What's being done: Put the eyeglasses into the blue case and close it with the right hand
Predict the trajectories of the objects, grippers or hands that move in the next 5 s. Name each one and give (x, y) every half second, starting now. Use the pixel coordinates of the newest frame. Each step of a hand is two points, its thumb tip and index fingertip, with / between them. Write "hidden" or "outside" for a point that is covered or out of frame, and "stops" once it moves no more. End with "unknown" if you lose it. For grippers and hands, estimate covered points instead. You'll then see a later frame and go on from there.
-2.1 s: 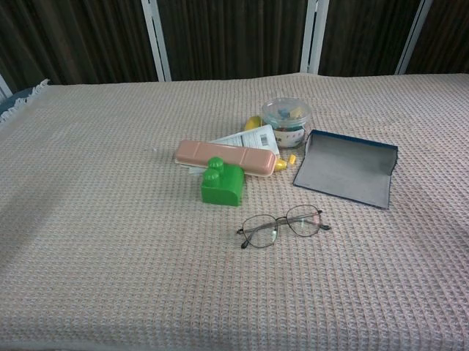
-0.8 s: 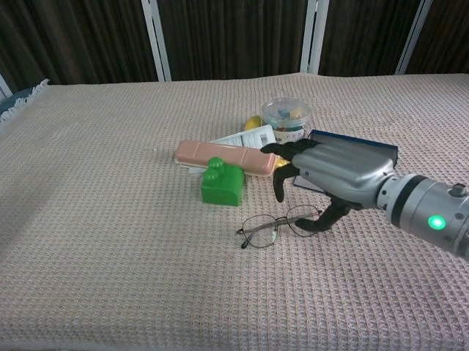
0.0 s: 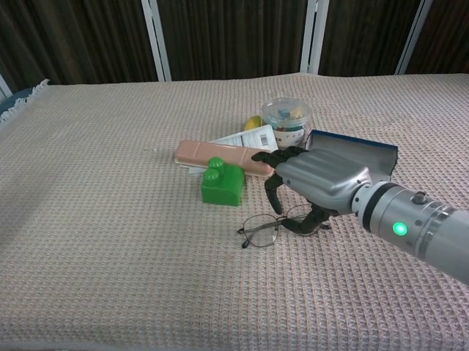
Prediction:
wire-frame eyeglasses: (284, 225) (285, 221) (303, 184) (344, 154) (347, 151) (349, 153) stops
right robot hand: (283, 222)/(280, 213) (281, 216)/(281, 213) (303, 181)/(302, 178) (343, 150)/(342, 147) (347, 150)/(346, 147) (350, 151)/(349, 148) (355, 148)/(354, 145) (352, 145)/(347, 125) (357, 190)/(340, 153) (356, 205)/(339, 170) (358, 199)/(343, 166)

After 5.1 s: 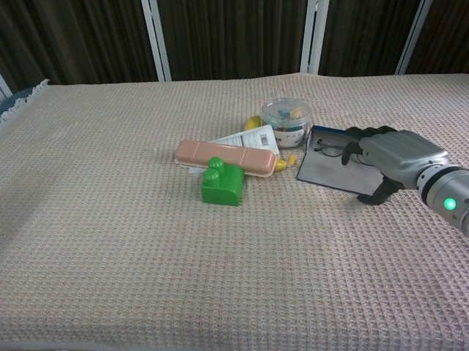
blue folding glasses case: (350, 161) (350, 148) (350, 145) (352, 149) (361, 146) (365, 161) (357, 162) (348, 161) (344, 159) stops
right robot hand: (358, 197)/(344, 164) (364, 175)/(356, 154) (368, 164)/(363, 151) (371, 155)/(367, 142) (383, 143)/(380, 133) (388, 154)/(384, 144) (378, 151)/(375, 142) (368, 144)/(364, 137) (360, 138)/(356, 135) (358, 134)/(354, 131) (354, 133)/(347, 116)

